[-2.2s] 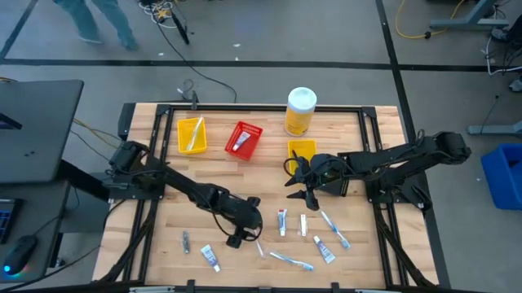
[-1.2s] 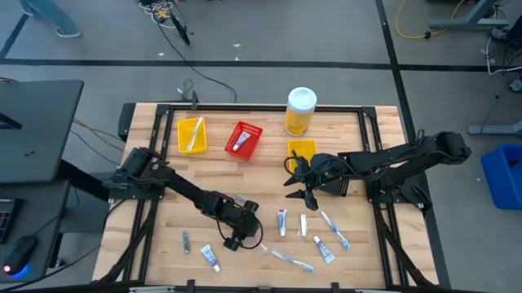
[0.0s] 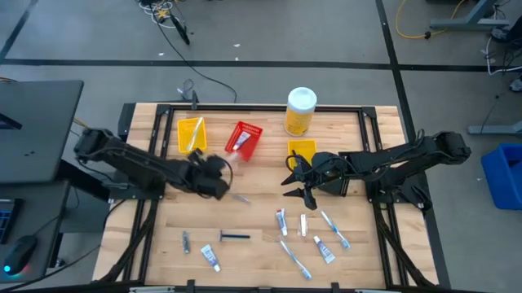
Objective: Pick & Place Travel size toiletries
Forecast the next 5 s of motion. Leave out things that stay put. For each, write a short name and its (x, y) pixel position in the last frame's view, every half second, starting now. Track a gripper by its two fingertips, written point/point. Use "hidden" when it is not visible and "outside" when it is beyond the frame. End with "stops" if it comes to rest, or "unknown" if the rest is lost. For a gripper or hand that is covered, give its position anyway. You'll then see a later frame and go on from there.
white toothbrush in clear wrapper: (223, 164) (204, 130) (200, 126) (197, 130) stops
robot's left gripper: (220, 165)/(221, 167) (200, 134)/(201, 135) (198, 127)/(200, 128) (196, 130)/(199, 132) (201, 129)/(207, 131) (211, 130)/(215, 133) (213, 134)/(217, 137) (212, 134)/(217, 137) (227, 167)/(228, 172) (228, 195)/(229, 201) (234, 205)/(234, 211)

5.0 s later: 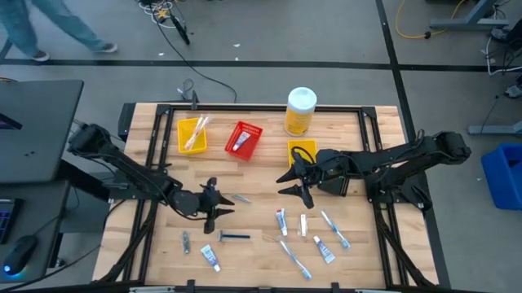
small toothpaste tube: (282, 221) (282, 221) (282, 221) (282, 221) (282, 221) (282, 221) (282, 221) (283, 222) (287, 221) (276, 204) (271, 195)
robot's left gripper: (234, 205)/(234, 211) (234, 205)/(234, 211) (236, 202)/(237, 209) (245, 198)/(244, 207) (240, 195)/(240, 204) (240, 195)/(240, 204) (240, 195)/(240, 204) (240, 195)/(240, 204) (240, 195)/(240, 204) (239, 190)/(241, 198) (244, 178)/(247, 185)
robot's right gripper: (278, 192)/(277, 182) (278, 195)/(276, 185) (280, 222)/(275, 207) (277, 219)/(275, 205) (281, 218)/(280, 205) (281, 218)/(286, 209) (281, 216)/(287, 209) (280, 215)/(283, 211) (281, 211)/(281, 211) (267, 194)/(267, 194) (258, 176)/(258, 176)

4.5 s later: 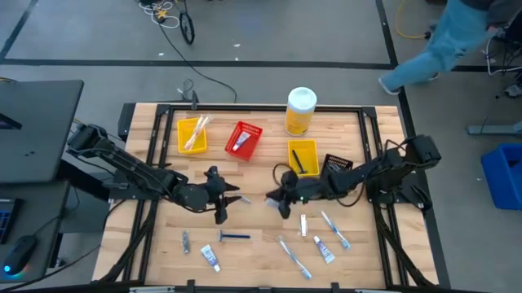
small toothpaste tube: (276, 204) (271, 195) (266, 186) (262, 180) (261, 180) (256, 168) (247, 142) hidden hidden (247, 143) (248, 143)
robot's left gripper: (239, 190)/(241, 198) (244, 178)/(247, 185) (252, 172)/(254, 179) (255, 174)/(257, 179) (257, 178)/(257, 178) (254, 177)/(254, 177) (248, 144)/(248, 144) (246, 140)/(246, 141) (244, 138)/(246, 142) (242, 139)/(245, 147) (248, 162)/(250, 171)
robot's right gripper: (267, 194)/(267, 194) (258, 176)/(258, 176) (258, 172)/(258, 172) (256, 172)/(256, 172) (256, 173)/(256, 173) (259, 173)/(260, 168) (268, 173)/(272, 163) (270, 175)/(274, 163) (270, 176)/(274, 165) (270, 178)/(274, 166) (273, 186)/(275, 172)

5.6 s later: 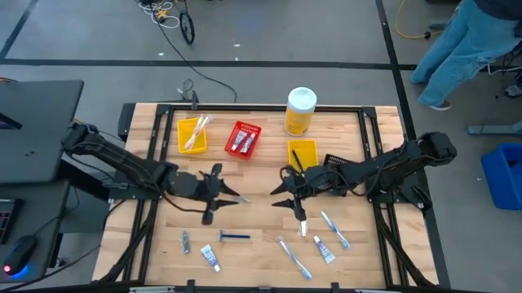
dark blue disposable razor: (234, 236) (234, 236) (234, 236) (234, 236) (234, 236) (234, 236) (234, 236) (234, 236) (235, 233) (239, 231) (251, 223)
robot's left gripper: (240, 195)/(239, 203) (238, 201)/(238, 201) (239, 196)/(239, 197) (238, 189)/(238, 196) (237, 189)/(238, 197) (241, 209)/(241, 218) (237, 227)/(237, 237) (237, 228)/(237, 238) (235, 230)/(234, 239) (235, 232)/(235, 234) (251, 219)/(251, 221)
robot's right gripper: (272, 205)/(271, 195) (275, 211)/(275, 209) (273, 203)/(273, 203) (282, 209)/(282, 203) (303, 223)/(301, 211) (297, 223)/(294, 210) (293, 225)/(290, 210) (291, 222)/(288, 208) (291, 222)/(288, 208) (281, 227)/(278, 213) (270, 222)/(268, 210)

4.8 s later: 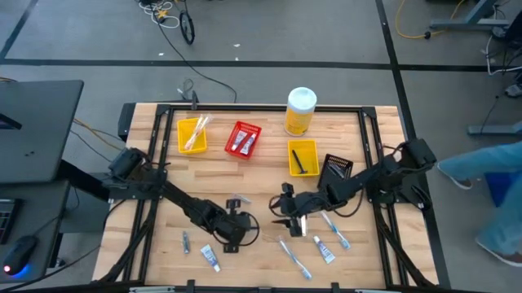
dark blue disposable razor: (245, 229) (260, 215) (264, 211) (264, 211) (264, 211) (266, 208) (282, 178) (305, 155) (307, 159) stops
robot's left gripper: (245, 227)/(244, 230) (257, 212)/(257, 215) (261, 210)/(261, 212) (262, 210)/(262, 212) (262, 210)/(262, 212) (262, 203)/(263, 210) (261, 190)/(262, 196) (258, 187)/(260, 193) (258, 189)/(260, 196) (256, 201)/(257, 208) (254, 210)/(254, 218)
robot's right gripper: (272, 222)/(270, 208) (269, 221)/(267, 208) (267, 217)/(266, 208) (267, 214)/(266, 210) (267, 213)/(266, 210) (270, 211)/(269, 208) (292, 175)/(293, 173) (310, 161)/(312, 159) (306, 162)/(311, 157) (280, 181)/(282, 172) (275, 200)/(275, 187)

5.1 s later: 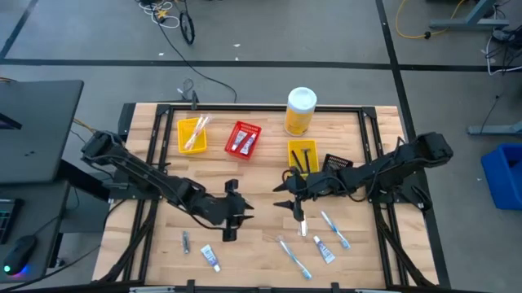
robot's left gripper: (254, 209)/(253, 216) (252, 210)/(252, 217) (249, 201)/(249, 208) (237, 198)/(236, 205) (240, 196)/(240, 203) (236, 184)/(236, 192) (235, 179)/(235, 186) (237, 184)/(237, 186) (237, 180)/(237, 189) (238, 185)/(238, 187) (238, 185)/(237, 193)
robot's right gripper: (273, 203)/(273, 190) (270, 207)/(270, 195) (262, 208)/(262, 195) (251, 208)/(252, 196) (249, 201)/(250, 189) (242, 201)/(244, 190) (245, 199)/(247, 193) (247, 196)/(247, 195) (247, 196)/(247, 195) (251, 190)/(251, 189) (280, 177)/(280, 176)

